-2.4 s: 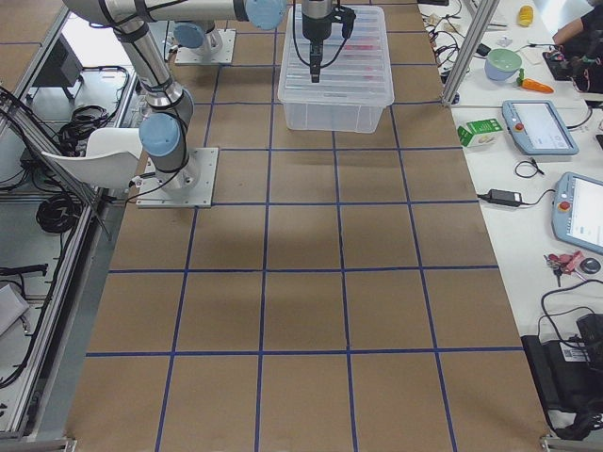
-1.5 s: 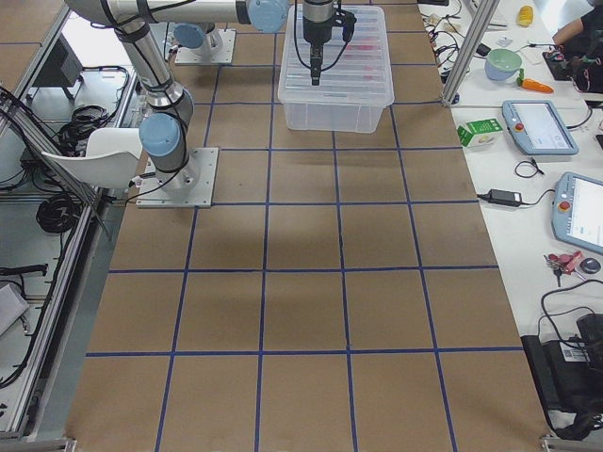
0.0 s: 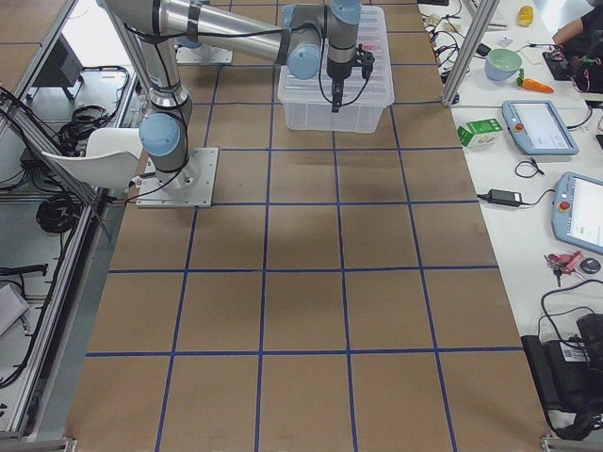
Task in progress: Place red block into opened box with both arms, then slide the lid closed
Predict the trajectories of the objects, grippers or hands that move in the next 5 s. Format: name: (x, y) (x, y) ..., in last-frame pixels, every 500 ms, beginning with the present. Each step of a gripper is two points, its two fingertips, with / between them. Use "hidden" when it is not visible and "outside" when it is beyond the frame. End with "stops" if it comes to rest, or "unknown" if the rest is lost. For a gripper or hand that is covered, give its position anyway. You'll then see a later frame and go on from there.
clear plastic box lid: (335, 54) (335, 54) (335, 54) (336, 55) (336, 63) (336, 72) (336, 81) (337, 85) (337, 89) stops
robot's left gripper: outside outside outside outside outside outside outside outside outside outside outside/(333, 6)
robot's right gripper: (336, 92)/(335, 111) (335, 97)/(334, 116) (335, 103)/(335, 122) (336, 104)/(336, 123) (337, 114)/(339, 133) (338, 125)/(342, 144) (338, 136)/(344, 156) (339, 143)/(345, 163) (340, 145)/(347, 165) (344, 132)/(352, 153) (346, 116)/(352, 137)

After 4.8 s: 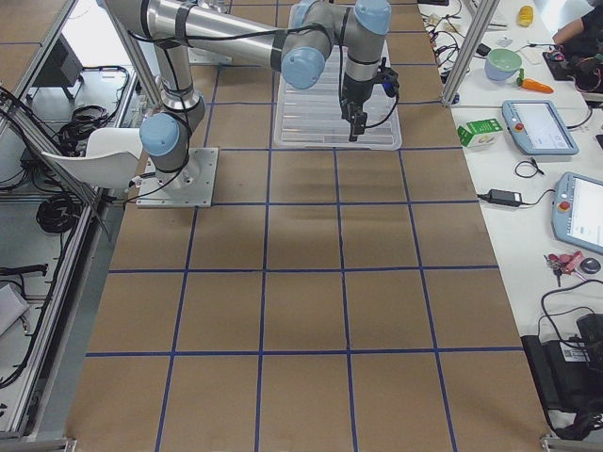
robot's left gripper: outside/(331, 1) (334, 6)/(333, 15) (331, 13)/(331, 21) (332, 14)/(332, 17) outside outside (332, 4)/(332, 8) (326, 27)/(326, 31) (322, 38)/(322, 42) (323, 44)/(323, 48) (328, 31)/(328, 42)
robot's right gripper: (346, 119)/(353, 140) (344, 105)/(349, 127) (342, 85)/(344, 105) (341, 84)/(343, 104) (337, 79)/(339, 99) (336, 78)/(338, 98) (332, 82)/(334, 101) stops

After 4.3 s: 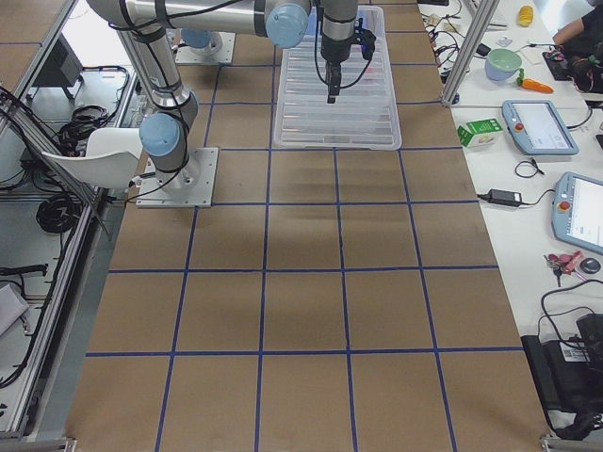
clear plastic box lid: (337, 91) (337, 91) (337, 91) (337, 91) (337, 91) (337, 91) (336, 91) (336, 91) (337, 89) (338, 85) (339, 79)
robot's left gripper: (322, 42)/(322, 46) (326, 39)/(326, 47) (328, 17)/(328, 28) outside outside stops
robot's right gripper: (329, 83)/(331, 103) (330, 83)/(332, 102) (330, 90)/(331, 110) (330, 119)/(328, 140) (330, 137)/(327, 157) (325, 146)/(322, 166) (323, 149)/(321, 169) (323, 150)/(320, 170) (331, 151)/(329, 171) (336, 145)/(334, 164) (340, 136)/(340, 156)

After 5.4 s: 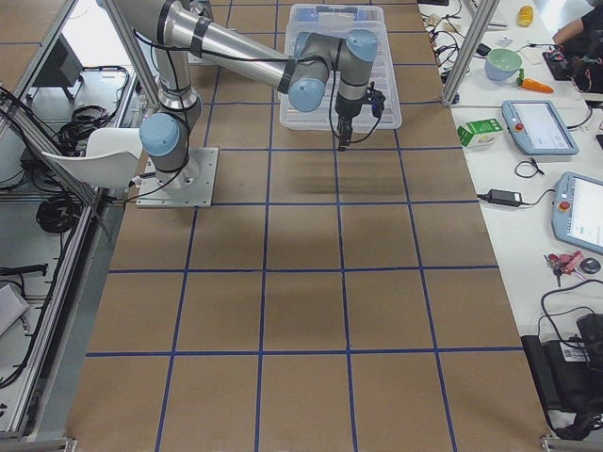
clear plastic box lid: (340, 74) (340, 68) (340, 62) (339, 60) stops
robot's right gripper: (340, 131)/(341, 150) (341, 123)/(343, 142) (341, 118)/(344, 137) (343, 115)/(346, 134) (342, 112)/(345, 131) (343, 109)/(347, 128) (355, 97)/(360, 115) (349, 87)/(352, 105) (332, 71)/(332, 90) (323, 67)/(322, 87) (321, 65)/(319, 84)

